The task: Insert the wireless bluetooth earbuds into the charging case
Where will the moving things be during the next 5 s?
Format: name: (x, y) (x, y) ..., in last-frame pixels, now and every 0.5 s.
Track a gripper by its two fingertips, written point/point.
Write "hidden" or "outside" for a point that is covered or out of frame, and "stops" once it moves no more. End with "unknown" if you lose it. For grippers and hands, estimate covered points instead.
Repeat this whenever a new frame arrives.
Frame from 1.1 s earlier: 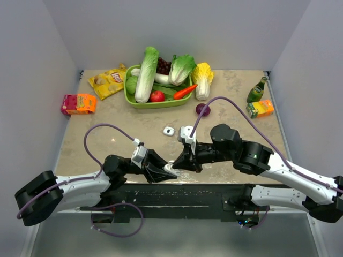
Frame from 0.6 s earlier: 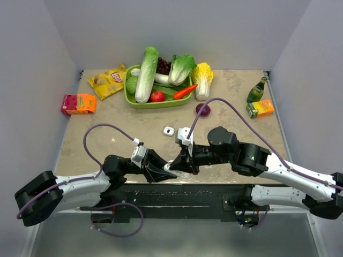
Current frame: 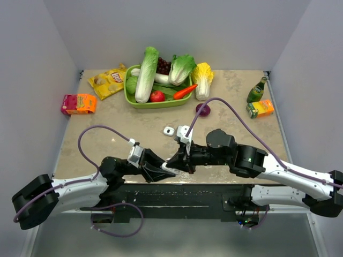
white earbud charging case: (169, 167) (169, 166) (169, 163) (168, 165) (167, 166) (168, 164) (159, 148) (147, 127) (149, 127) hidden (148, 131)
robot's left gripper: (176, 168)/(175, 173) (176, 165)/(175, 171) (174, 165)/(174, 171) (172, 167)/(172, 172) (172, 167)/(172, 173) (172, 165)/(172, 170) (175, 165)/(175, 170) (151, 128)/(154, 128) (151, 130)/(155, 129) (145, 133)/(157, 127) (130, 142)/(141, 134)
robot's right gripper: (167, 164)/(167, 164) (165, 166)/(167, 159) (178, 145)/(179, 144) (172, 151)/(172, 151) (167, 158)/(167, 157) (172, 157)/(173, 156) (170, 158)/(172, 155) (182, 149)/(191, 145) (182, 152)/(192, 148) (182, 154)/(192, 150) (183, 156)/(198, 150)

